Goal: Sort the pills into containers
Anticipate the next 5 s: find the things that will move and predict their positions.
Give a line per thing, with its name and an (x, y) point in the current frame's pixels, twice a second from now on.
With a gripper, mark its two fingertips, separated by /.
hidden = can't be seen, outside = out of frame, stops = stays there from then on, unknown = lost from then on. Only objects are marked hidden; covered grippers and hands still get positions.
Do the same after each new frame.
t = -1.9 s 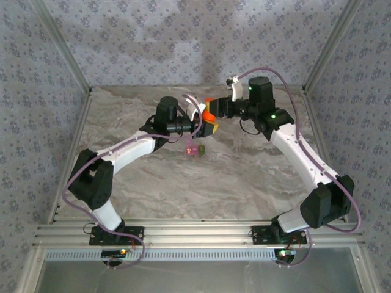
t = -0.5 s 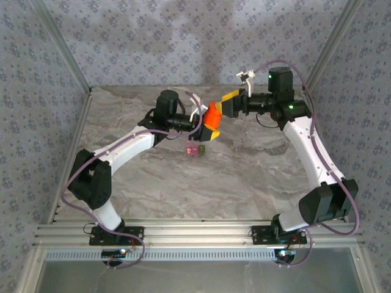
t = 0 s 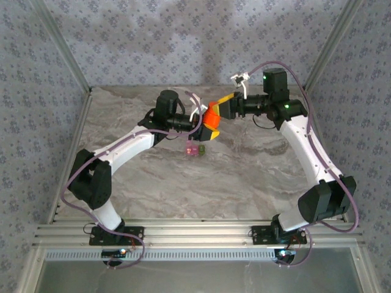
orange pill bottle: (213, 115) (210, 113) (210, 109) (214, 112) (215, 115) (214, 115) (213, 114) (213, 114) (215, 120) (224, 135) (237, 138)
robot's left gripper: (218, 125)/(219, 133) (215, 122)/(218, 129) (213, 115)/(219, 121) (218, 119)/(222, 127) (221, 124)/(222, 132) (221, 125)/(221, 133) (218, 123)/(220, 131) (216, 120)/(221, 127) (215, 124)/(221, 132) (214, 128)/(221, 137) (200, 123)/(210, 132)
robot's right gripper: (213, 108)/(218, 103) (209, 106)/(214, 103) (206, 100)/(215, 99) (230, 100)/(241, 96) (217, 107)/(224, 100) (215, 111)/(220, 106) (211, 110)/(216, 107) (210, 107)/(217, 106) (214, 112)/(221, 111) (221, 127)/(230, 126) (237, 129)/(246, 129)

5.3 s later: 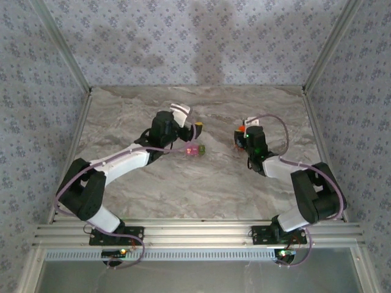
robot's left gripper: (185, 116)/(200, 123) (168, 113)/(189, 118) (154, 105)/(176, 106) (158, 116)/(175, 117) (168, 126)/(181, 127) (170, 130)/(182, 131) (179, 134)/(179, 134) (184, 134)/(184, 134) (186, 136)/(186, 136) (187, 136)/(187, 136) (187, 143)/(187, 143)
robot's right gripper: (239, 131)/(248, 131) (240, 128)/(256, 128) (228, 105)/(243, 105) (203, 139)/(215, 139) (201, 146)/(211, 147) stops

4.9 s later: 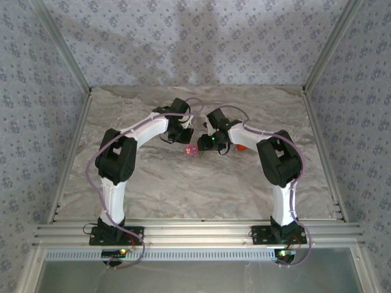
robot's left gripper: (188, 142)/(188, 142) (189, 144)/(189, 144) (189, 148)/(189, 148) (188, 150)/(188, 150) (188, 151)/(188, 151) (190, 152)/(190, 152) (189, 150)/(189, 150) (187, 150)/(187, 150) (187, 147)/(187, 147) (164, 105)/(179, 107) (117, 112)/(142, 109)
robot's right gripper: (200, 148)/(209, 148) (200, 148)/(209, 148) (200, 148)/(208, 148) (200, 148)/(209, 148) (200, 148)/(209, 148) (201, 148)/(209, 147) (200, 146)/(208, 146) (199, 146)/(207, 146) (199, 145)/(206, 145) (201, 130)/(211, 131) (245, 95)/(265, 102)

